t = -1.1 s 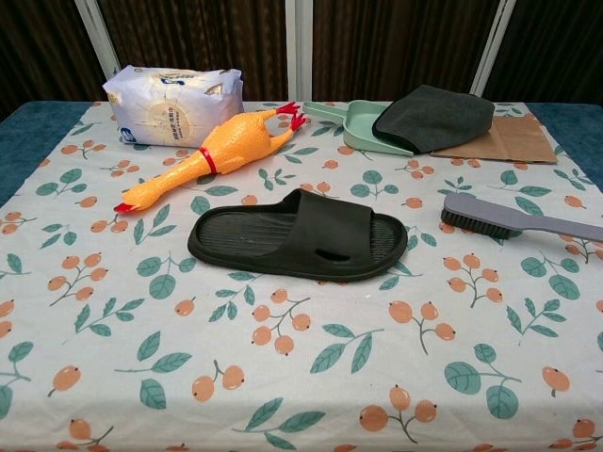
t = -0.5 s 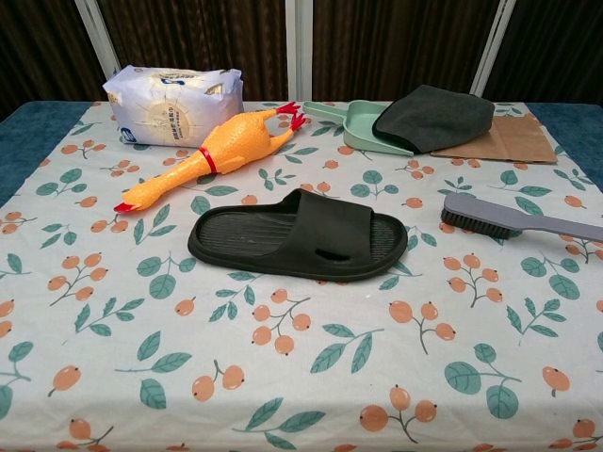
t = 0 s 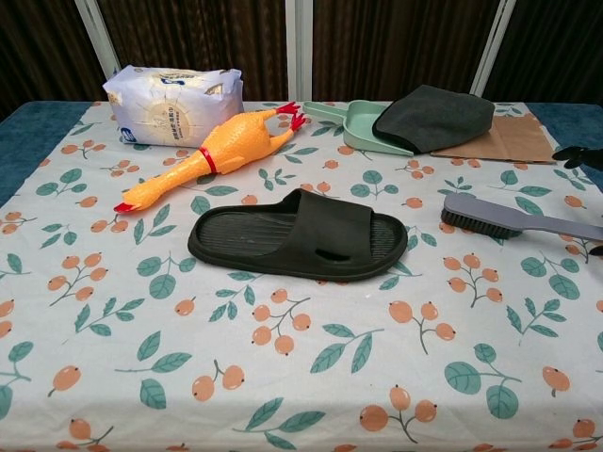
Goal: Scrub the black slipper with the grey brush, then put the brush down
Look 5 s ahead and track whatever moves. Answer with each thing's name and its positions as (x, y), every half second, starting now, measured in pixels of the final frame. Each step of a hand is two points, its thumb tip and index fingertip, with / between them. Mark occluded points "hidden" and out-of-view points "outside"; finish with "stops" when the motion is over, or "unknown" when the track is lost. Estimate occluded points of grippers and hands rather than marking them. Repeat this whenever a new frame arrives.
grey brush: (521, 220) (519, 211) (521, 217) (521, 217) (521, 217) (520, 212) (515, 184) (490, 162) (429, 142) (388, 172) (396, 179)
left robot hand: outside outside outside outside outside outside outside outside (152, 224)/(212, 126) (230, 255)/(286, 178) (247, 267)/(295, 198)
right robot hand: (590, 252)/(553, 156) (565, 222)/(531, 138) (568, 232)/(528, 155) (560, 240)/(539, 204) (543, 250)/(531, 222) (529, 243)/(527, 214) (513, 218)/(522, 197) (497, 185)/(503, 171) (440, 160)/(446, 146) (400, 186)/(406, 174) (406, 192)/(412, 180)

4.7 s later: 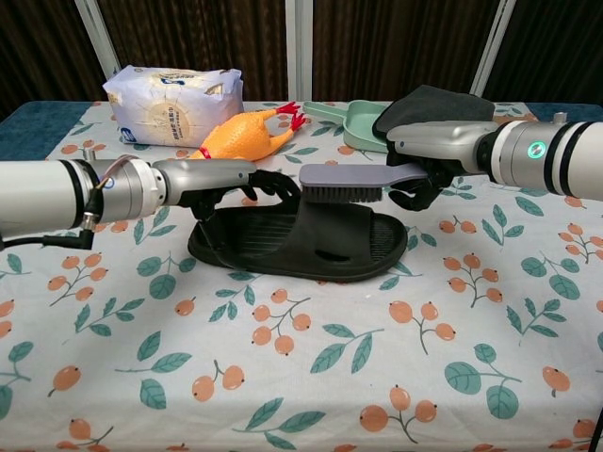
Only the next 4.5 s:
grey brush: (377, 180) (408, 178) (404, 188) (396, 200) (416, 194) (383, 199) (467, 175) (511, 177) (503, 201) (502, 201)
left robot hand: (245, 267)/(298, 198) (248, 267)/(292, 199) (252, 266)/(290, 200) (251, 266)/(291, 200) (248, 266)/(288, 199) (247, 266)/(287, 199) (247, 254)/(292, 178) (205, 208)/(254, 111) (143, 164)/(187, 56) outside
right robot hand: (389, 194)/(395, 182) (417, 190)/(424, 178) (417, 199)/(419, 183) (412, 210)/(411, 190) (428, 204)/(428, 188) (396, 210)/(394, 192) (477, 185)/(480, 171) (519, 194)/(509, 159) (514, 221)/(478, 157) outside

